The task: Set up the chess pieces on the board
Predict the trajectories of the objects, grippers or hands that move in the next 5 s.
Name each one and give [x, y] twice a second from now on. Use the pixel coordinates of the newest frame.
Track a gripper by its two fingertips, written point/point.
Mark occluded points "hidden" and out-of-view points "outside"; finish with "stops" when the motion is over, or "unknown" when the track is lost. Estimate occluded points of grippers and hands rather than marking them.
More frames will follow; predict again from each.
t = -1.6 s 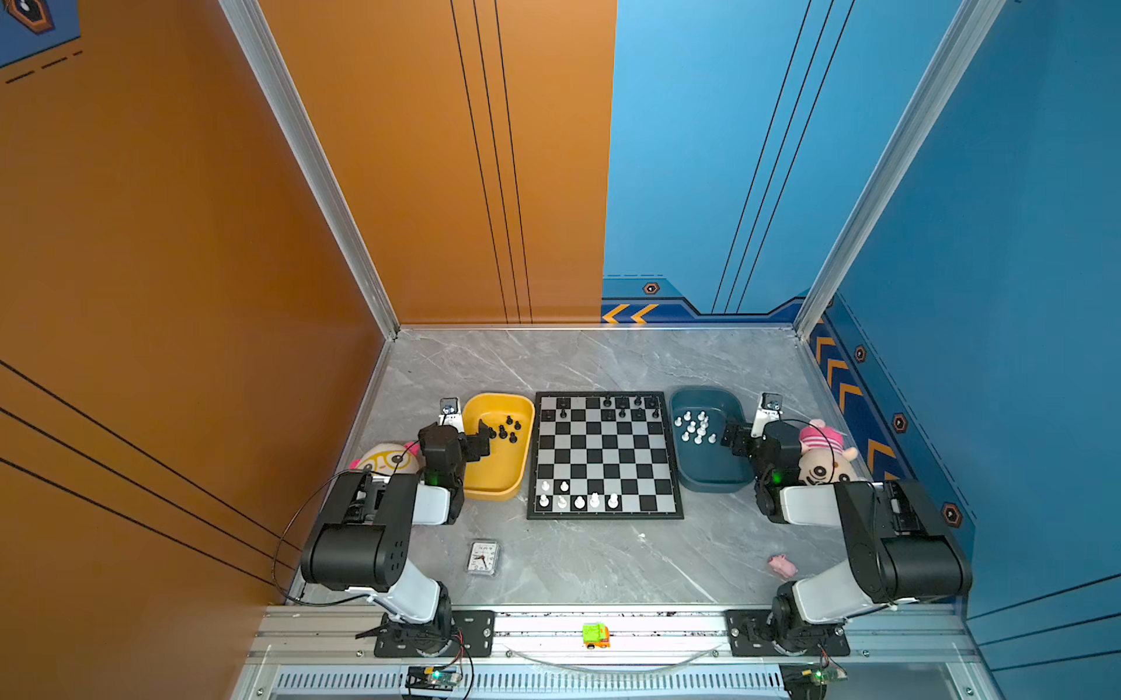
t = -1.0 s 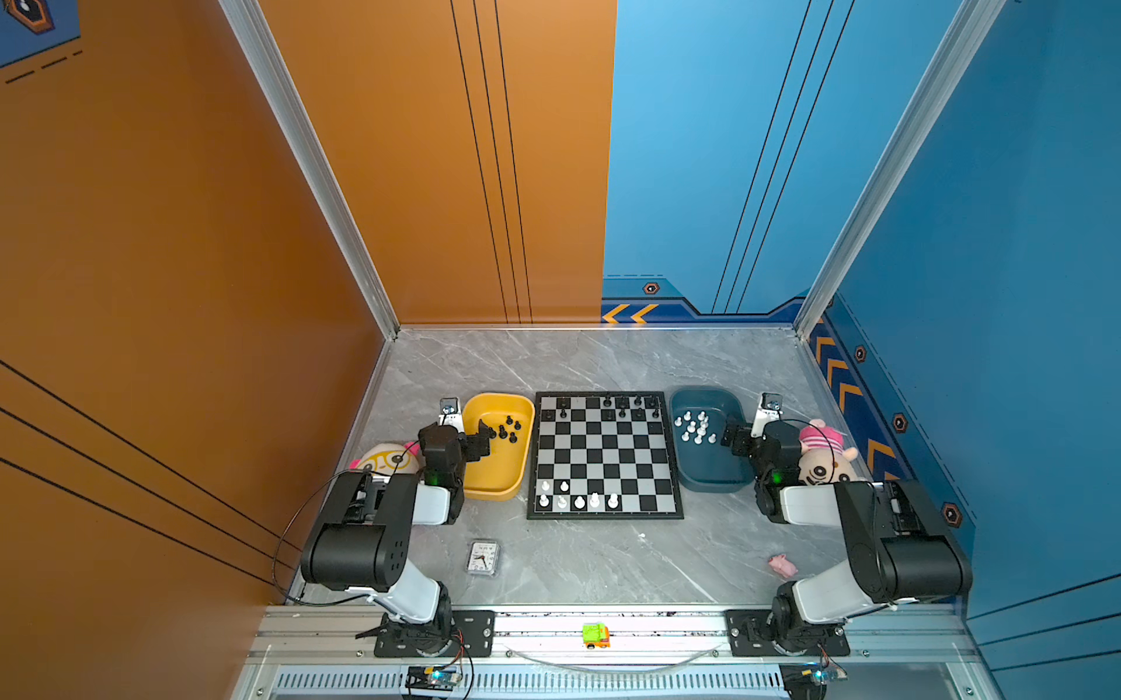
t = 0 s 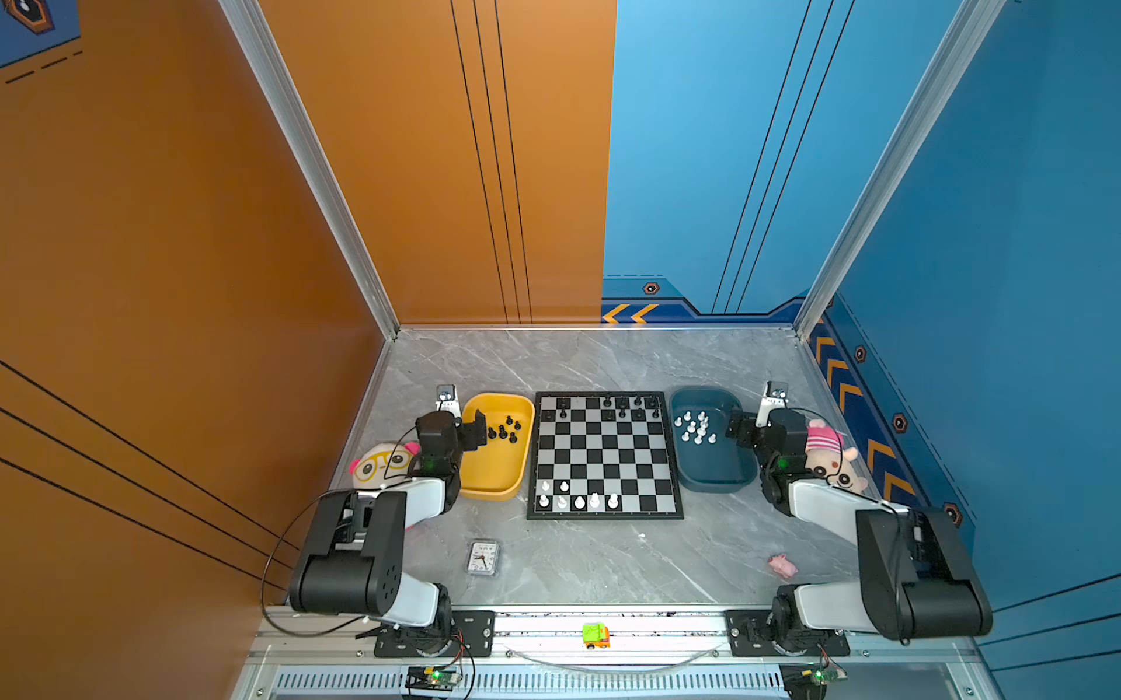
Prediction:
robot's left gripper: [437, 414]/[477, 411] [472, 387]/[506, 389] [519, 393]/[548, 399] stops
robot's right gripper: [732, 406]/[774, 410] [723, 394]/[763, 395] [703, 409]/[725, 409] [684, 412]/[699, 412] [680, 414]/[690, 415] stops

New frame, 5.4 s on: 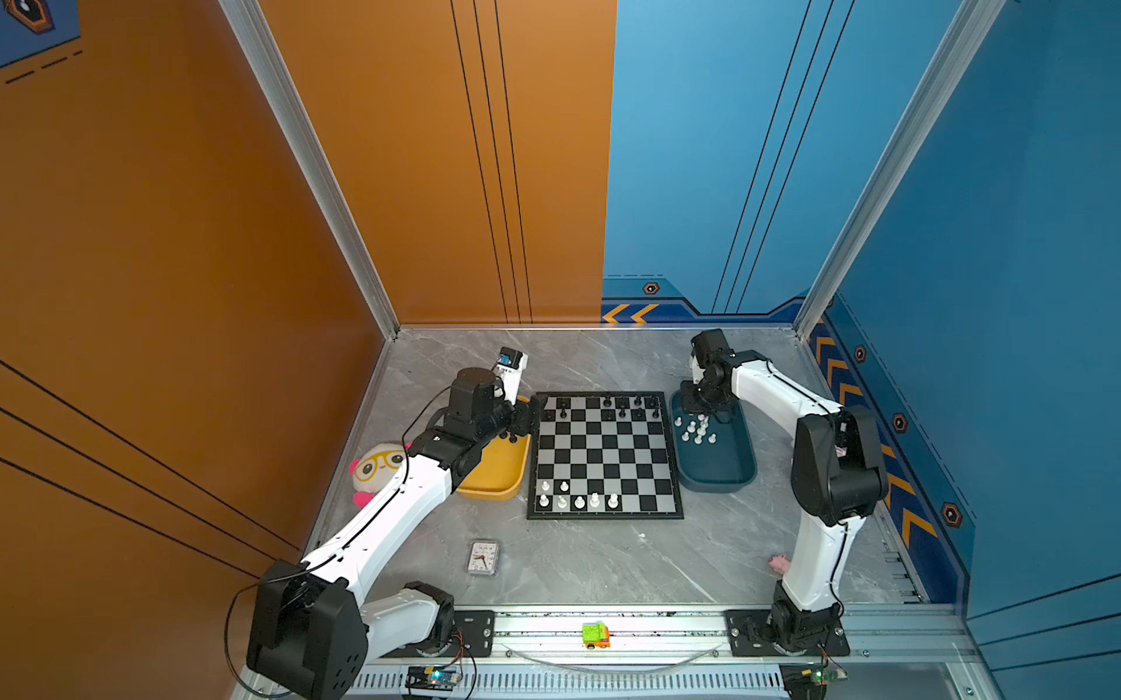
robot's left gripper: [516, 389]/[546, 398] [513, 390]/[544, 400] [494, 391]/[527, 399] [475, 394]/[511, 399] [469, 395]/[506, 399] [469, 396]/[505, 400] [469, 396]/[505, 400] [469, 396]/[505, 400] [469, 395]/[505, 399] [475, 395]/[511, 399] [480, 398]/[515, 402]
robot's right gripper: [689, 408]/[691, 408] [667, 404]/[669, 404] [601, 450]/[603, 449] [578, 478]/[580, 477] [577, 485]/[578, 484] [576, 486]/[578, 485] [574, 487]/[575, 486] [571, 489]/[578, 485] [579, 459]/[590, 454] [667, 421]/[676, 420] [713, 429]/[721, 429]

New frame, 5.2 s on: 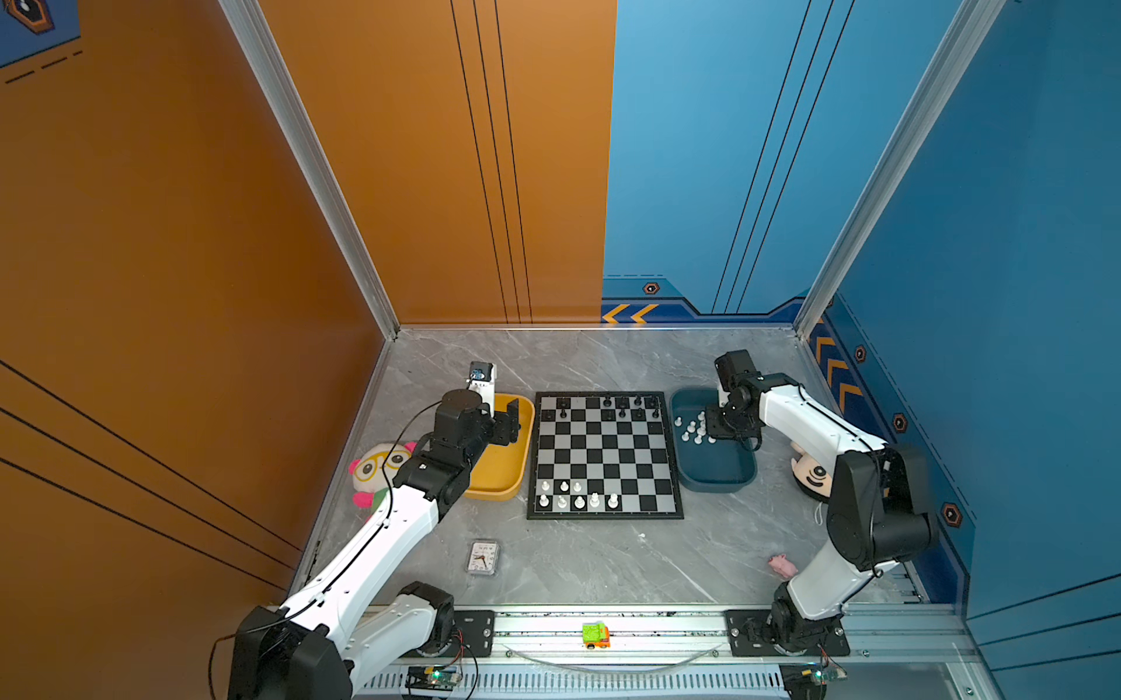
robot's right gripper: [713, 433]/[721, 433] [709, 436]/[718, 437] [707, 438]/[716, 439] [706, 436]/[714, 437] [706, 437]/[713, 438] [708, 437]/[711, 437] [701, 424]/[703, 423] [614, 440]/[616, 439] [592, 470]/[594, 469] [595, 481]/[597, 479] [592, 487]/[594, 486]

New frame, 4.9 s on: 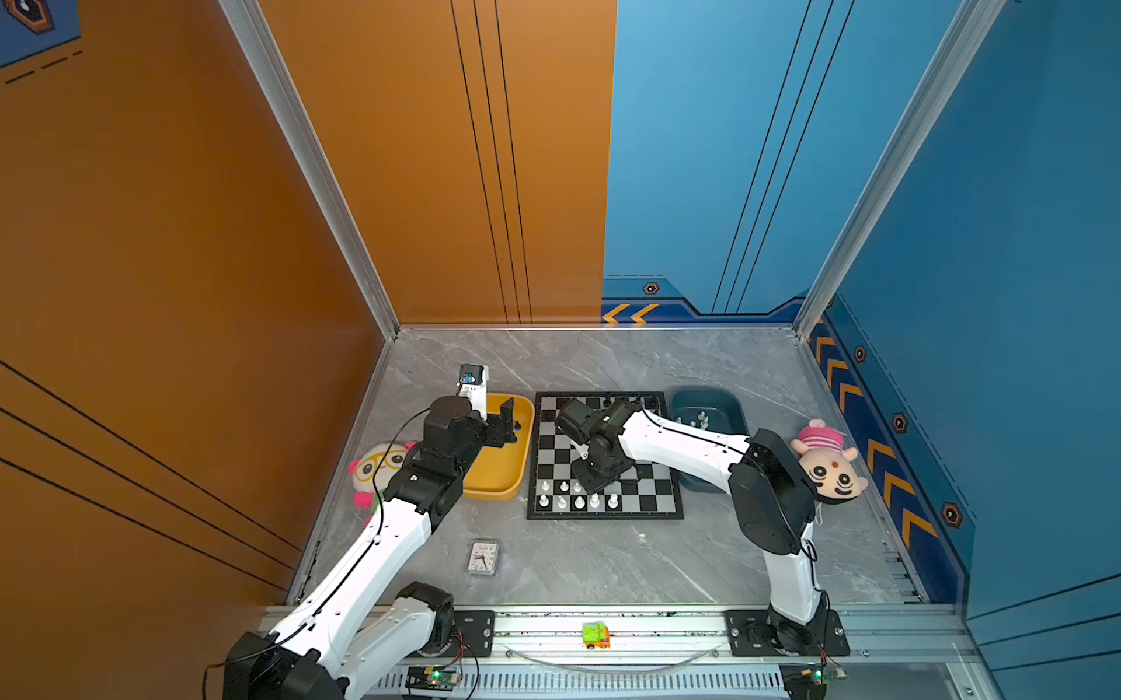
robot's right gripper: [592, 486]/[594, 485] [592, 488]/[594, 487] [590, 490]/[597, 486] [602, 457]/[614, 453] [670, 425]/[683, 424] [700, 431]/[710, 432] [695, 437]/[705, 438] stops

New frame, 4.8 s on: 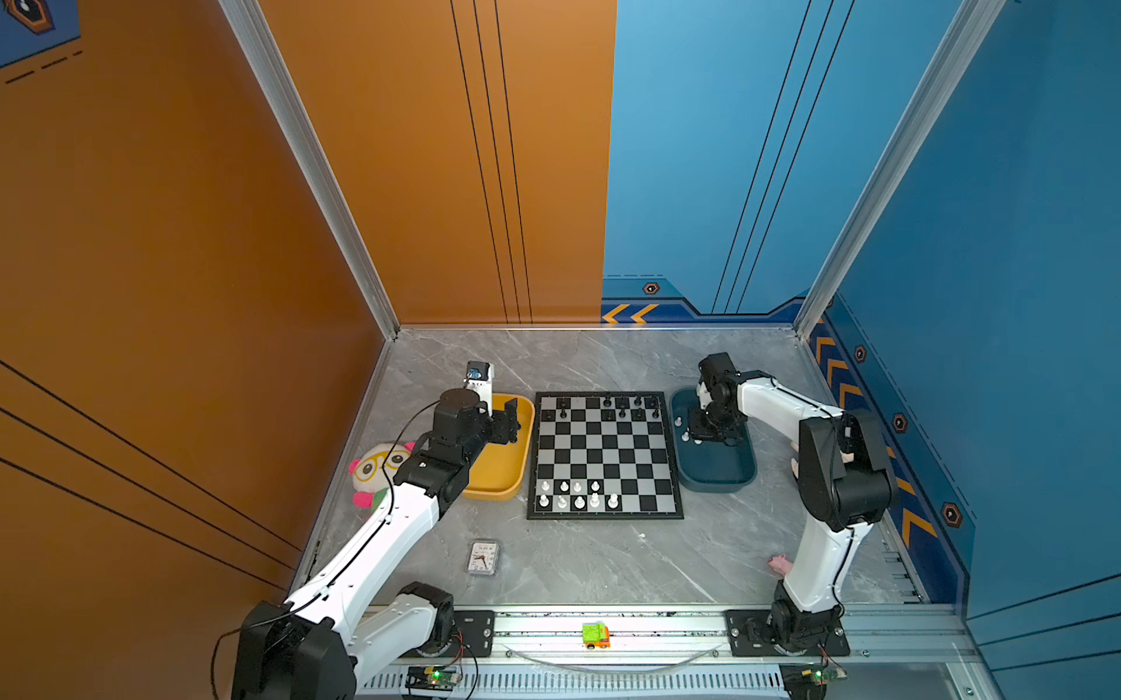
robot's right gripper: [693, 437]/[699, 438] [695, 436]/[696, 436] [683, 426]/[685, 426] [625, 461]/[627, 460] [609, 479]/[610, 478] [608, 483]/[610, 483] [609, 485]/[611, 485] [607, 487]/[613, 484] [611, 468]/[623, 464] [671, 416]/[683, 415] [698, 418]/[708, 418]

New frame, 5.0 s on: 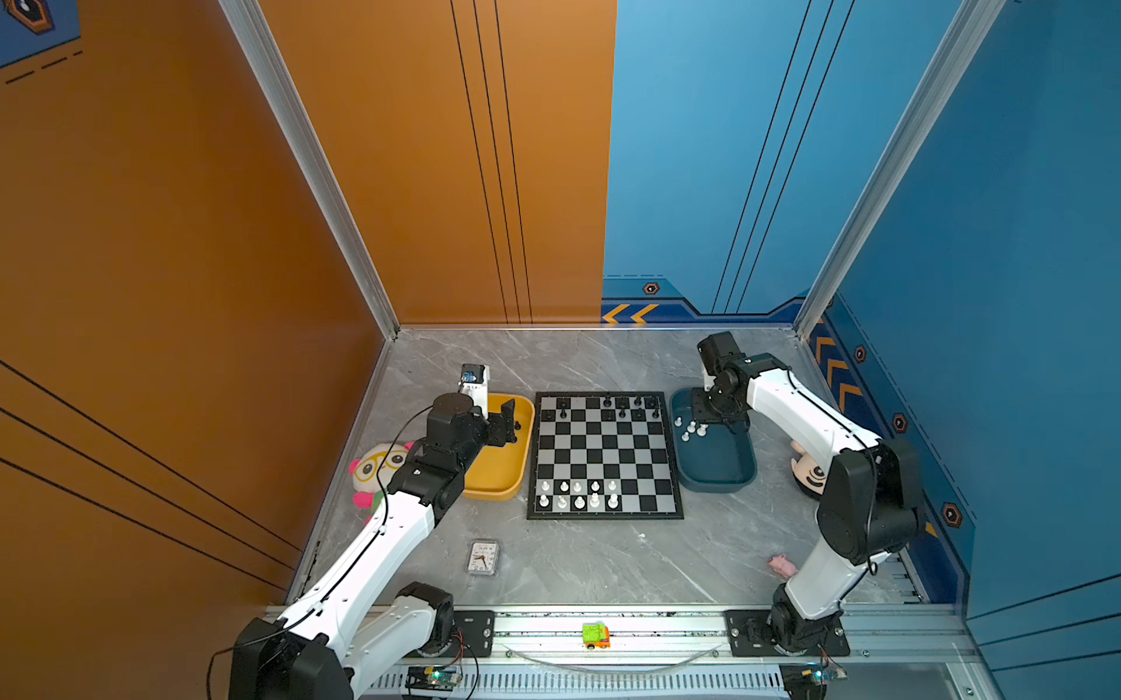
robot's left gripper: [479, 399]/[513, 402] [482, 398]/[515, 401] [483, 394]/[515, 397] [461, 418]/[487, 415] [473, 432]/[491, 428] [474, 432]/[490, 429] [478, 433]/[493, 430] [482, 432]/[495, 429] [485, 433]/[493, 431] [489, 430]/[491, 430] [487, 411]/[490, 410]

